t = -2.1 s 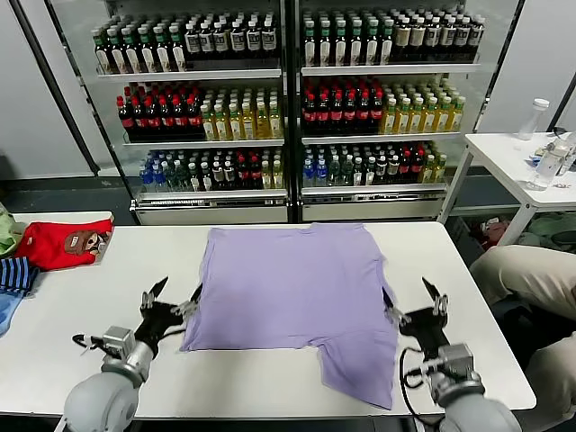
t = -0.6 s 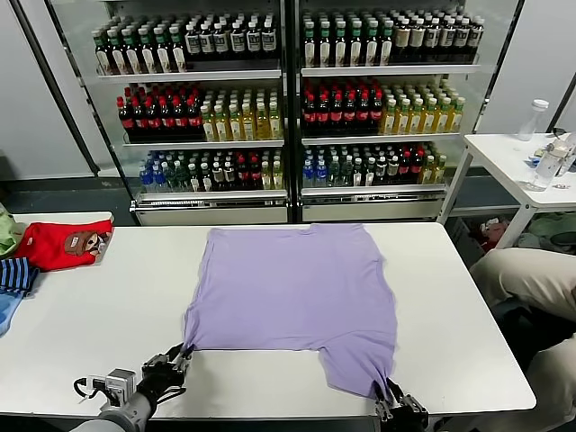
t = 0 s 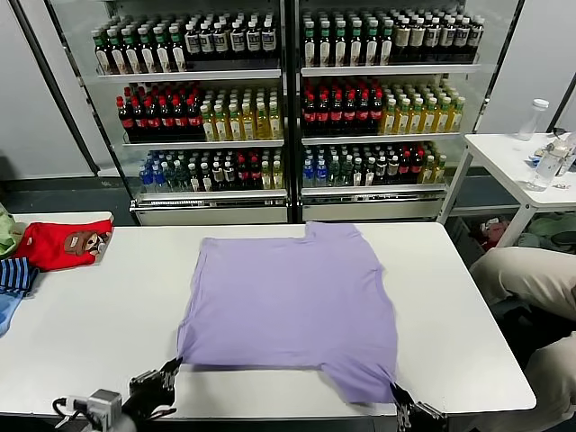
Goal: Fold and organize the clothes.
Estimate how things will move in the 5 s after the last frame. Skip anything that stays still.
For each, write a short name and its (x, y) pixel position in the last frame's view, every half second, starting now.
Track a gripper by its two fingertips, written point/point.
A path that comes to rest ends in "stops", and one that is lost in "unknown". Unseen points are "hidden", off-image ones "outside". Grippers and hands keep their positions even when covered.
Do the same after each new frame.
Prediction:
purple T-shirt: (295, 308) (290, 316) (290, 302) (290, 296) (289, 293) (289, 292) (289, 292) (289, 292) (290, 302) (291, 313) (291, 316)
robot's left gripper: (177, 363)/(179, 364) (169, 364)/(171, 364) (178, 323)/(180, 324) (188, 307)/(190, 307) (189, 303)/(192, 304) (170, 302)/(191, 305) (163, 322)/(195, 325) (177, 330)/(190, 330) (183, 331)/(185, 331) (175, 347)/(177, 347) (160, 328)/(179, 330)
robot's right gripper: (392, 397)/(389, 398) (393, 365)/(389, 366) (395, 331)/(392, 331) (389, 312)/(387, 312) (382, 308)/(376, 309) (398, 312)/(370, 318) (397, 334)/(366, 339) (386, 341)/(377, 342) (390, 347)/(387, 348) (395, 364)/(392, 365) (408, 316)/(384, 321)

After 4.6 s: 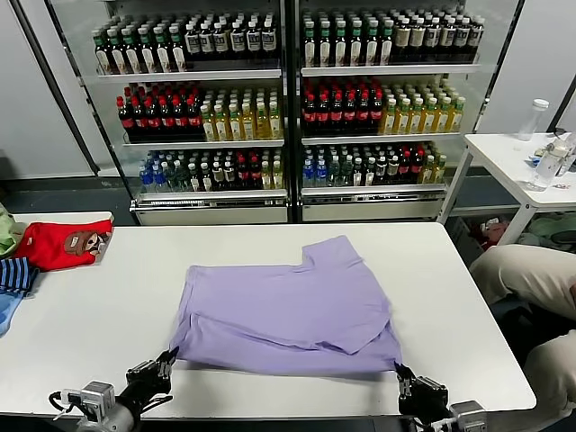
purple T-shirt: (291, 315) (291, 317) (291, 318) (292, 319) (292, 319) (292, 318) (291, 317) (288, 321) (284, 328) stops
robot's left gripper: (174, 349)/(177, 349) (159, 320)/(182, 323) (164, 287)/(196, 290) (174, 270)/(203, 272) (170, 269)/(197, 271) (184, 270)/(198, 271) (188, 267)/(190, 267) (189, 278)/(190, 278) (187, 290)/(189, 290) (186, 296)/(187, 296) (180, 303)/(182, 303)
robot's right gripper: (397, 362)/(390, 363) (407, 301)/(379, 307) (385, 245)/(353, 247) (369, 234)/(340, 233) (356, 238)/(330, 237) (348, 242)/(338, 242) (352, 234)/(350, 234) (362, 252)/(360, 252) (368, 278)/(365, 278) (371, 292)/(369, 292) (374, 302)/(371, 303)

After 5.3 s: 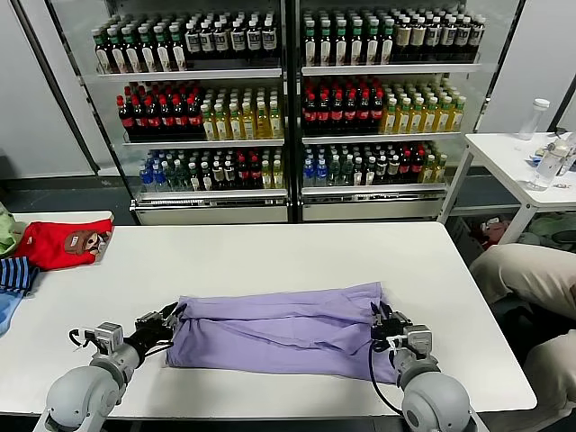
purple T-shirt: (284, 332) (284, 332) (284, 332) (285, 332) (248, 330) (209, 329) (226, 329) (239, 328) stops
robot's left gripper: (176, 305)/(185, 306) (163, 312)/(194, 313) (168, 322)/(194, 319) (188, 323)/(194, 322) (157, 308)/(159, 308) (89, 298)/(92, 298) (197, 295)/(200, 295) (253, 295)/(256, 295) (250, 281)/(271, 279) (176, 314)/(210, 310) (174, 327)/(203, 323)
robot's right gripper: (384, 304)/(369, 306) (401, 320)/(363, 323) (397, 329)/(358, 333) (396, 330)/(356, 333) (402, 324)/(362, 327) (411, 315)/(370, 318) (419, 316)/(378, 319) (428, 320)/(386, 322) (421, 320)/(379, 323) (410, 319)/(369, 323) (412, 319)/(371, 322)

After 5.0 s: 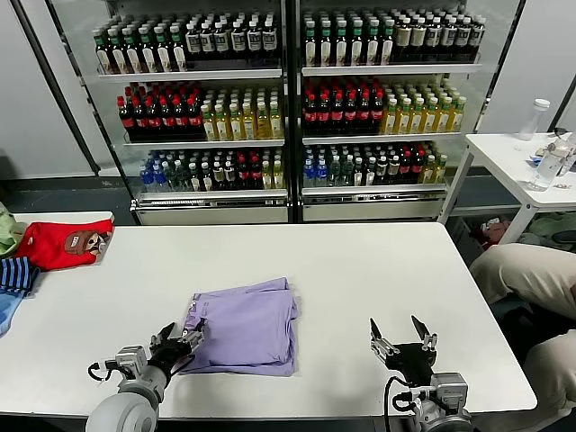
purple T-shirt: (242, 330) (242, 330) (197, 327) (116, 312) (181, 317) (246, 322) (246, 322) (246, 322) (251, 322) (276, 319) (296, 320)
robot's left gripper: (174, 327)/(203, 323) (193, 329)/(203, 328) (152, 309)/(154, 309) (82, 274)/(85, 274) (231, 286)/(238, 287) (224, 253)/(253, 255) (166, 258)/(206, 264) (157, 266)/(199, 273) (159, 268)/(200, 275) stops
robot's right gripper: (412, 319)/(371, 322) (413, 319)/(372, 322) (413, 316)/(372, 320) (409, 313)/(369, 316) (412, 309)/(372, 313) (403, 302)/(364, 305) (344, 304)/(309, 306) (314, 316)/(281, 317) (302, 319)/(287, 319) (313, 300)/(310, 300) (349, 293)/(342, 294)

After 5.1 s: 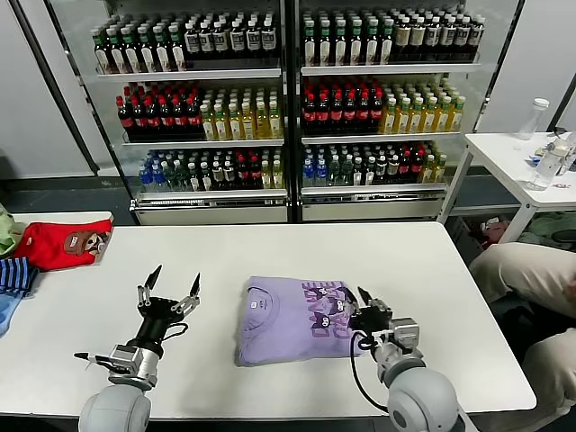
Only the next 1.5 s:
robot's left gripper: (159, 269)/(198, 276) (168, 261)/(206, 272) (173, 256)/(211, 268) (175, 249)/(213, 262)
robot's right gripper: (356, 290)/(345, 292) (394, 275)/(360, 281) (415, 260)/(376, 267) (424, 243)/(384, 251)

